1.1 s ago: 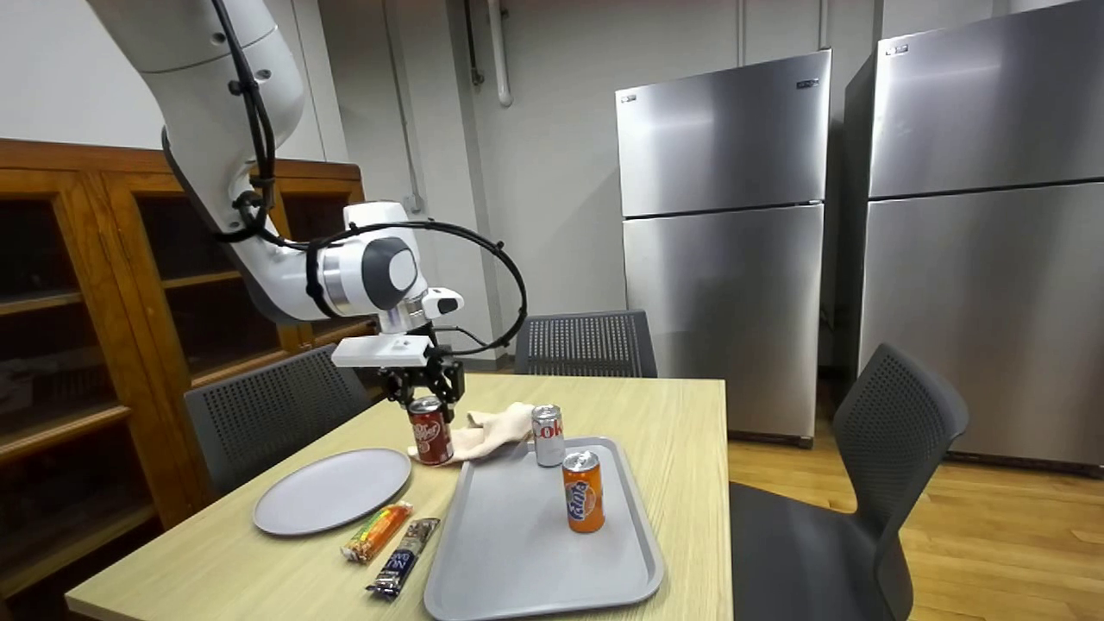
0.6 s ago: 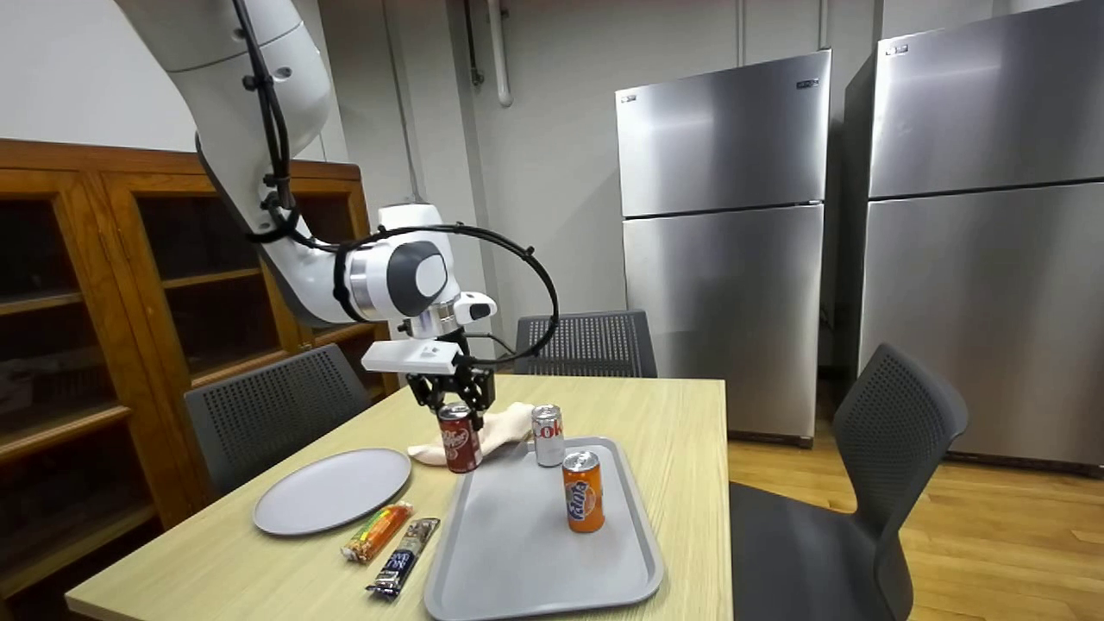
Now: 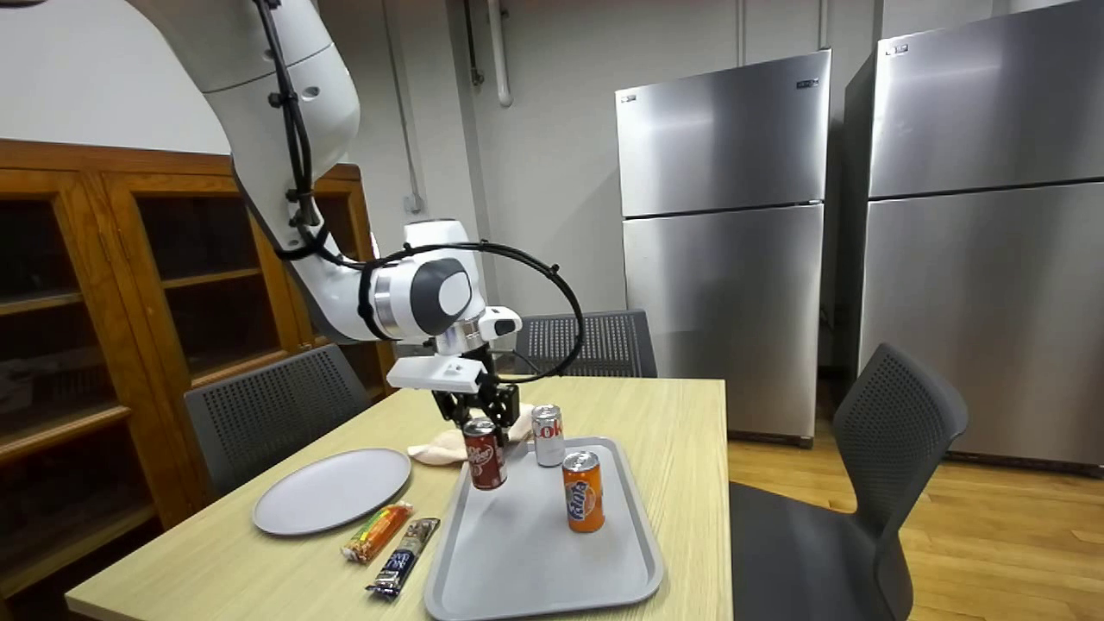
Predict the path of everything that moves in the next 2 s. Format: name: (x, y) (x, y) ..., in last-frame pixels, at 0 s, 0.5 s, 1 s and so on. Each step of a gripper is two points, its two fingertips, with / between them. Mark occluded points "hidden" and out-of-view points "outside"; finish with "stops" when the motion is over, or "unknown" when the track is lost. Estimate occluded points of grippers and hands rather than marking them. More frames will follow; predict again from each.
dark red Dr Pepper can: (485, 455) (496, 473) (504, 481) stops
gripper: (503, 442)/(472, 440) (514, 460)/(482, 458) (520, 459)/(482, 457) (525, 427)/(479, 425) (507, 398)/(462, 398)

